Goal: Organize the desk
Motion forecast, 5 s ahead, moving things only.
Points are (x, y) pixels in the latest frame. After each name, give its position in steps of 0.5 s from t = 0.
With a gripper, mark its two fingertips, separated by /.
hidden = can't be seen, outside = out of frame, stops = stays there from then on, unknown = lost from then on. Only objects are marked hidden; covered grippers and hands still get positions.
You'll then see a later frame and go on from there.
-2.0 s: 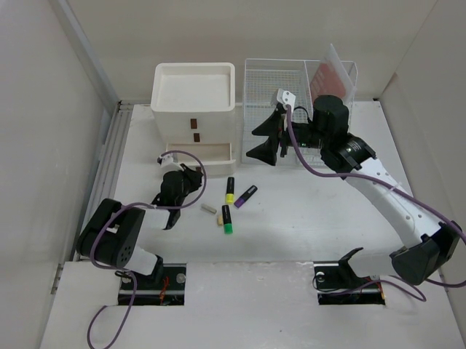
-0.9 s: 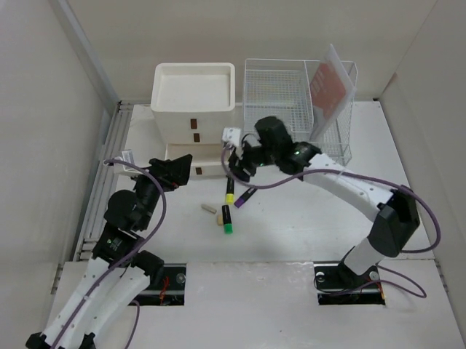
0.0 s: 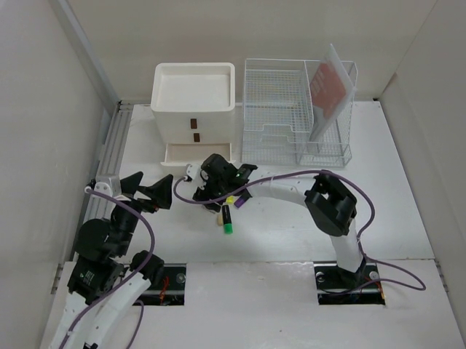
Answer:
robot's right gripper: (207, 208)/(213, 193) (206, 214)/(212, 199) (208, 208)/(209, 207) (197, 167)/(197, 165) (201, 149)/(202, 147) (206, 152)/(211, 141) (214, 198)/(210, 188) (223, 214)/(217, 206) (221, 218)/(215, 210) (224, 226)/(218, 219) (223, 230)/(216, 222)

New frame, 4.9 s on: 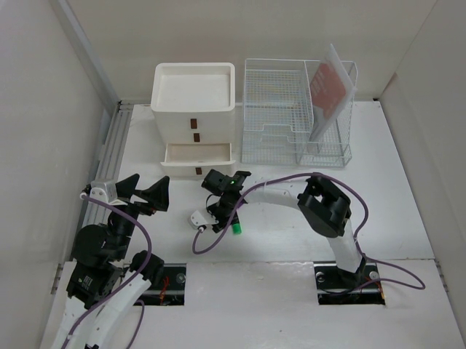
robot's right gripper: (223, 229)/(217, 222) (223, 231)/(216, 222) (219, 230)/(215, 223) (208, 182)/(207, 173) (203, 152)/(204, 144) (209, 159)/(211, 144) (202, 173)/(202, 173) (207, 177)/(207, 177) (205, 170)/(205, 170) (207, 168)/(207, 168) (205, 165)/(205, 165)

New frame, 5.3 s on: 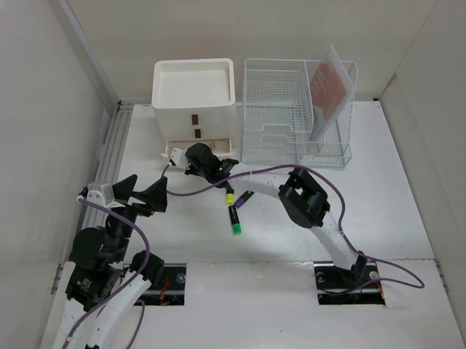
white drawer with brown handle: (199, 151) (199, 146) (199, 142) stops
robot's right gripper: (202, 160)/(202, 160) (202, 156)/(202, 156) (204, 149)/(204, 149) (205, 145)/(205, 145) (207, 144)/(207, 144) (209, 173)/(210, 160) (222, 197)/(216, 188) (233, 191)/(226, 183) (234, 191)/(227, 185) (233, 191)/(223, 185) (236, 192)/(225, 189)

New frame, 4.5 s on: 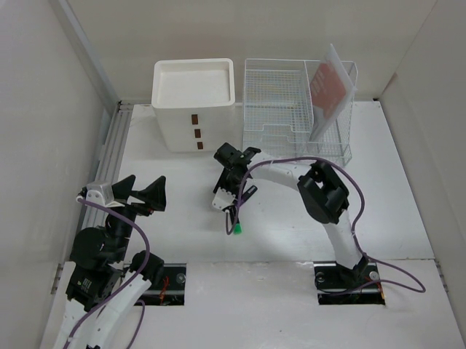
yellow-capped highlighter: hidden hidden hidden hidden (218, 187) (215, 140) (224, 101) (219, 88) (210, 87) (203, 95) (202, 95)
robot's left gripper: (134, 174)/(163, 175) (134, 175)/(163, 176) (134, 175)/(163, 176) (134, 175)/(163, 176) (150, 171)/(178, 176) (170, 172)/(193, 176) (188, 180)/(206, 181) (201, 186)/(218, 186) (205, 189)/(222, 190) (213, 198)/(228, 199) (221, 217)/(233, 218)
robot's right gripper: (233, 191)/(223, 186) (237, 193)/(226, 190) (240, 194)/(234, 193) (234, 201)/(228, 197) (219, 195)/(217, 189) (221, 141)/(223, 134) (222, 102)/(226, 95) (215, 82)/(220, 75) (208, 87)/(216, 77) (210, 90)/(221, 75) (257, 65)/(273, 46)

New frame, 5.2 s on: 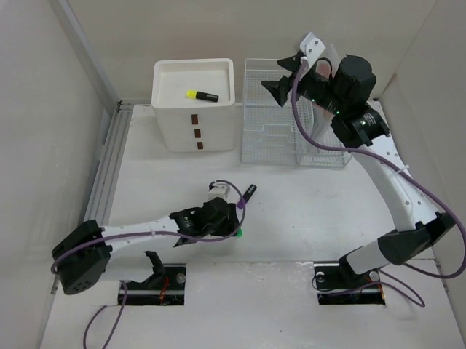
green-capped highlighter: (235, 222) hidden hidden hidden hidden hidden hidden hidden hidden hidden (168, 92)
robot's left gripper: (225, 225)/(237, 226) (242, 224)/(254, 224) (234, 227)/(247, 227) (235, 226)/(246, 225) (238, 225)/(244, 225) (237, 191)/(244, 189) (188, 119)/(195, 116) (174, 98)/(180, 96) (162, 92)/(183, 88) (162, 96)/(189, 92) (174, 111)/(202, 118)
robot's right gripper: (262, 80)/(277, 61) (261, 110)/(273, 93) (264, 124)/(274, 107) (263, 128)/(273, 111) (267, 129)/(277, 112) (269, 129)/(279, 113) (271, 130)/(281, 114) (271, 130)/(281, 114) (269, 133)/(278, 118) (267, 165)/(265, 147) (248, 197)/(241, 182)

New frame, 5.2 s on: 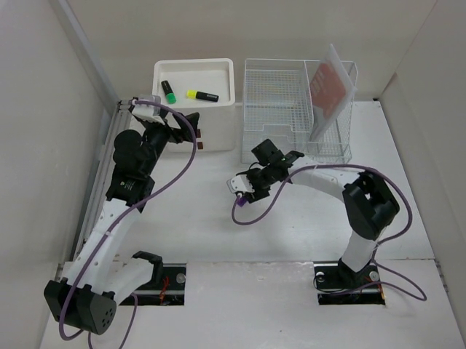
purple-capped highlighter: (248, 195) (247, 195) (246, 197) (245, 200) (235, 195) (213, 153) (203, 104) hidden hidden hidden hidden
robot's left gripper: (169, 107)/(197, 112) (162, 107)/(192, 109) (158, 106)/(188, 108) (155, 106)/(185, 107) (151, 105)/(182, 106) (147, 107)/(178, 106) (143, 108)/(175, 106) stops
robot's right gripper: (250, 198)/(243, 185) (250, 197)/(245, 185) (247, 199)/(243, 192) (248, 202)/(244, 198) (237, 199)/(234, 193) (210, 156)/(209, 149) (202, 103)/(205, 95) (205, 96)/(209, 90) (211, 86)/(215, 80) (205, 96)/(220, 75) (215, 104)/(237, 82)

